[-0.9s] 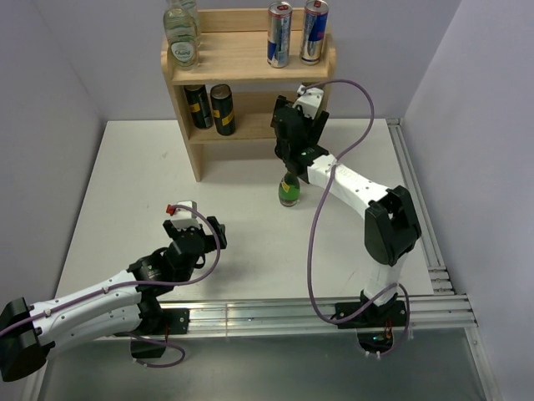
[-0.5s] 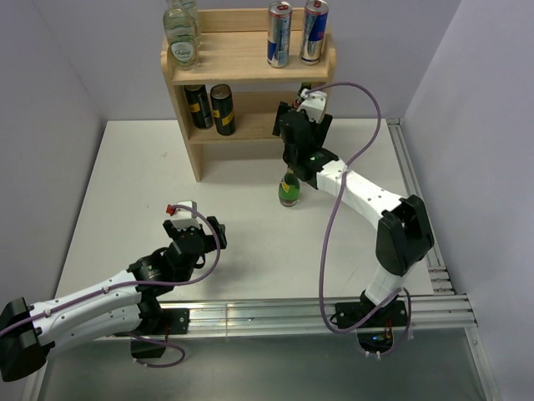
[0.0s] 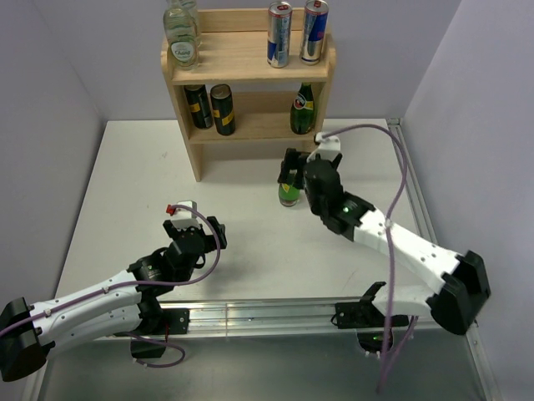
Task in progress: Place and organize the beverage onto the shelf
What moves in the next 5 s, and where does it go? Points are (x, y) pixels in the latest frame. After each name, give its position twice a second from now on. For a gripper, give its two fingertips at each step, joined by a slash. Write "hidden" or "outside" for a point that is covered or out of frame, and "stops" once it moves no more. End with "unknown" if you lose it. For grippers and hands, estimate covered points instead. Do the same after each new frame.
green glass bottle: (290, 187) (290, 187) (290, 187) (290, 187) (290, 187) (290, 187) (290, 185) (291, 183) (289, 151) hidden hidden
robot's right gripper: (283, 162)/(313, 165) (277, 220)/(302, 219) (271, 196)/(297, 198) (275, 190)/(300, 192) (276, 189)/(301, 193) (275, 180)/(299, 184) (278, 183)/(297, 186) (279, 187)/(300, 189) (269, 151)/(293, 152) (254, 120)/(279, 121) (261, 118)/(285, 119)

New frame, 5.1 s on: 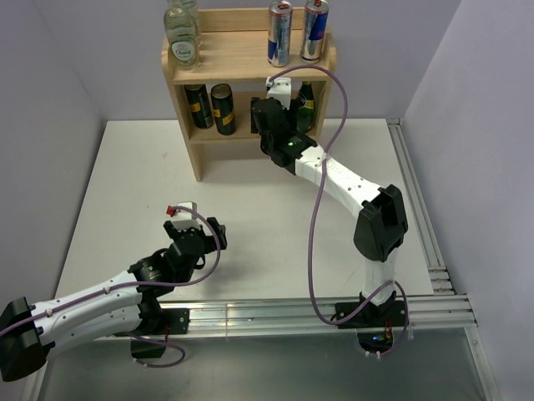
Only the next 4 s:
robot's left gripper: (195, 228)/(223, 226) (195, 227)/(224, 225) (196, 228)/(224, 226) (196, 228)/(224, 226) (196, 227)/(224, 226) (196, 227)/(224, 225) (196, 227)/(224, 225) (193, 204)/(223, 203) (153, 187)/(181, 182)
robot's right gripper: (263, 116)/(287, 118) (266, 112)/(290, 115) (269, 108)/(292, 114) (266, 107)/(292, 115) (266, 118)/(294, 126) (270, 133)/(298, 139) (257, 180)/(286, 179) (293, 196)/(321, 193) (330, 183)/(357, 179)

